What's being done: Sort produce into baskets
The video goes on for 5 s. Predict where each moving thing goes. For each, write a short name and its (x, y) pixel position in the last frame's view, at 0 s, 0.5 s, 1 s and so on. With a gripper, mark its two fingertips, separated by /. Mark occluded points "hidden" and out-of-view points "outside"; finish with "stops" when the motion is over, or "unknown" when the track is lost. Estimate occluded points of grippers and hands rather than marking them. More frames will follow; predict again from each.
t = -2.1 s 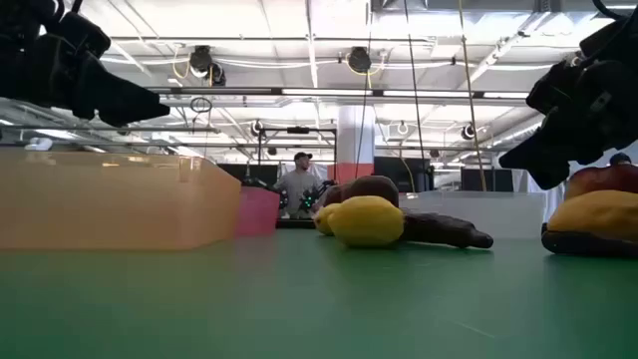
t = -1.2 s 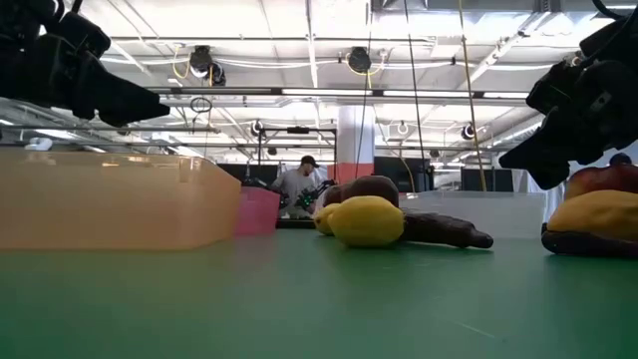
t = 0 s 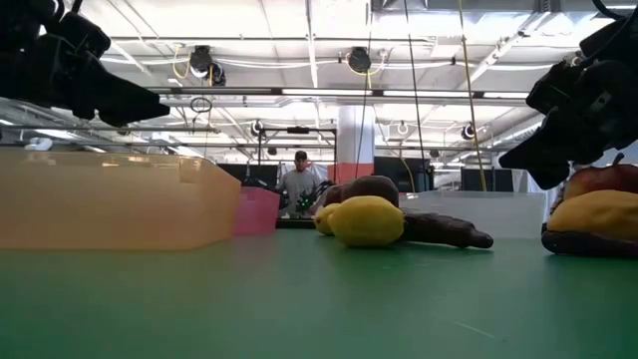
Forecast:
robot's left gripper: (168, 113)/(156, 102) (168, 113)/(156, 102) (170, 104)/(158, 99) (173, 85)/(168, 53) (171, 44)/(158, 0) outside outside outside outside outside outside
robot's right gripper: (499, 163)/(499, 163) (499, 163)/(499, 163) (475, 101)/(475, 101) (456, 38)/(456, 38) outside outside outside outside outside outside outside

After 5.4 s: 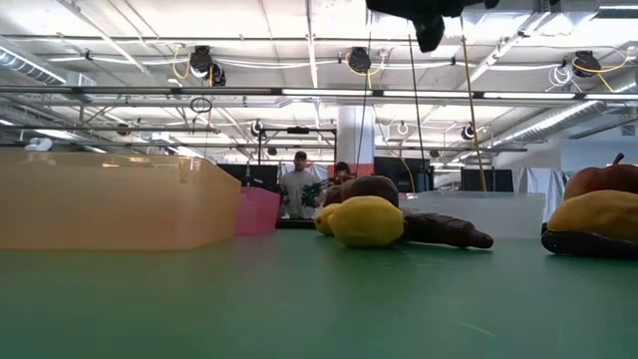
dark red apple: hidden hidden (158, 26) (179, 121) (180, 164) hidden hidden hidden hidden hidden hidden
robot's left gripper: outside outside (167, 32)/(175, 4) (176, 127)/(196, 122) (175, 163)/(196, 162) (158, 168)/(192, 167) (224, 131)/(254, 118) (310, 153)/(337, 138) (336, 173)/(360, 169) (336, 195)/(360, 195) (336, 203)/(361, 201)
robot's right gripper: (366, 3)/(366, 3) (365, 9)/(365, 9) (365, 9)/(365, 9) outside outside (407, 5)/(407, 5) (434, 30)/(434, 30) (425, 33)/(425, 33) (427, 30)/(427, 30) (431, 43)/(431, 43) (431, 43)/(431, 43)

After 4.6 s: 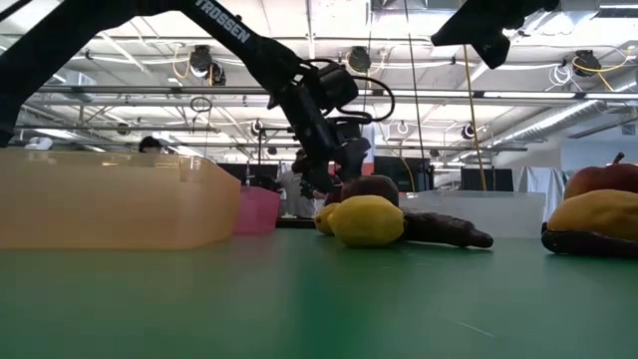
red apple: (342, 205) (342, 205) (315, 159) hidden hidden hidden hidden hidden hidden hidden hidden
robot's left gripper: (337, 200)/(361, 199) (337, 203)/(360, 201) (308, 153)/(330, 147) (206, 132)/(228, 129) (171, 170)/(200, 169) (179, 154)/(209, 151) (246, 120)/(266, 97) (342, 114)/(348, 86) (418, 108)/(433, 80) (451, 103)/(469, 71) (439, 117)/(457, 84)
robot's right gripper: (431, 43)/(431, 43) (431, 43)/(431, 43) (432, 41)/(432, 41) (431, 40)/(431, 40) (413, 32)/(413, 32) (411, 36)/(411, 36) (411, 36)/(411, 36) (411, 37)/(411, 37) (491, 71)/(491, 71) (581, 122)/(582, 123) (604, 148)/(618, 154)

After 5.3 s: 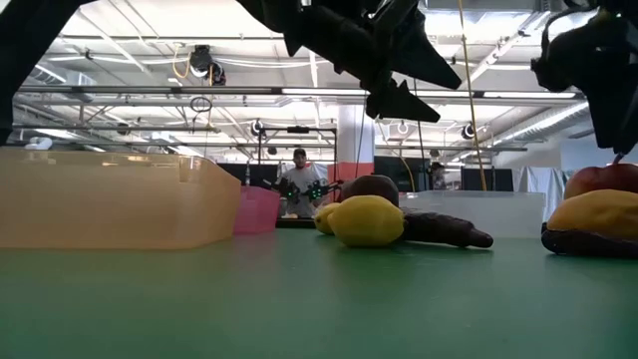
red apple with stem: (606, 199) (606, 199) (606, 199) (538, 147) (392, 81) (284, 111) (253, 183) (250, 202) stops
robot's left gripper: (438, 117)/(456, 84) (431, 123)/(449, 92) (428, 127)/(444, 95) (394, 97)/(405, 63) outside (217, 41)/(222, 6) (201, 39)/(202, 1) (202, 42)/(203, 5) (224, 67)/(226, 41) (298, 84)/(290, 47) (326, 78)/(324, 31)
robot's right gripper: (607, 150)/(623, 156) (613, 158)/(626, 163) (622, 170)/(629, 172) (576, 133)/(576, 133) (408, 46)/(408, 46) (294, 100)/(294, 100) (262, 137)/(267, 140) (282, 94)/(292, 103) (427, 73)/(434, 81) outside outside

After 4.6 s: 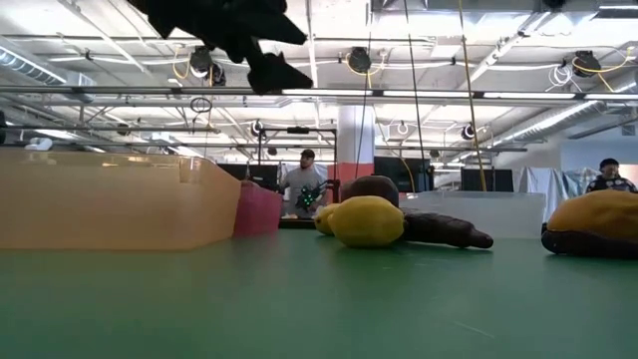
dark red apple: hidden hidden hidden hidden hidden hidden hidden hidden (632, 68) (366, 61) (270, 104)
robot's left gripper: (313, 83)/(304, 41) (331, 67)/(332, 17) (332, 64)/(338, 8) (332, 64)/(339, 6) (332, 64)/(338, 6) (332, 64)/(338, 7) (332, 64)/(338, 7) (331, 65)/(338, 8) (315, 62)/(320, 6) (235, 113)/(251, 95) (165, 127)/(189, 131)
robot's right gripper: outside outside outside outside outside outside outside outside outside (360, 59)/(373, 86) (245, 96)/(265, 115)

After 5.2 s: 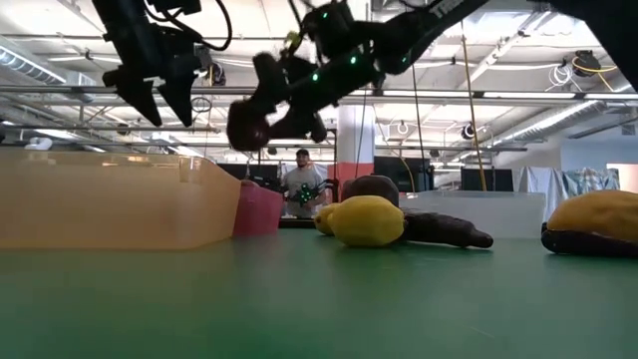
dark red apple: (248, 127) (250, 155) (243, 184) (239, 198) stops
dark red apple: (372, 203) (372, 203) (372, 203) (372, 203) (372, 203) (372, 203) (371, 203) (369, 203) (309, 187) (234, 166) (173, 150)
robot's left gripper: (163, 126)/(191, 125) (164, 127)/(198, 121) (175, 124)/(209, 115) (212, 112)/(236, 96) (307, 140)/(312, 112) (386, 157)/(404, 143) (370, 205)/(395, 205) (365, 210)/(388, 211) (366, 177)/(382, 173) (220, 94)/(236, 96) (170, 160)/(194, 161)
robot's right gripper: (239, 118)/(258, 135) (238, 147)/(260, 159) (235, 139)/(259, 156) (339, 99)/(349, 117) (473, 60)/(487, 81) (612, 78)/(604, 105) (618, 74)/(604, 108) (567, 53)/(567, 96) (563, 50)/(565, 95) (538, 40)/(545, 88) (517, 31)/(524, 82)

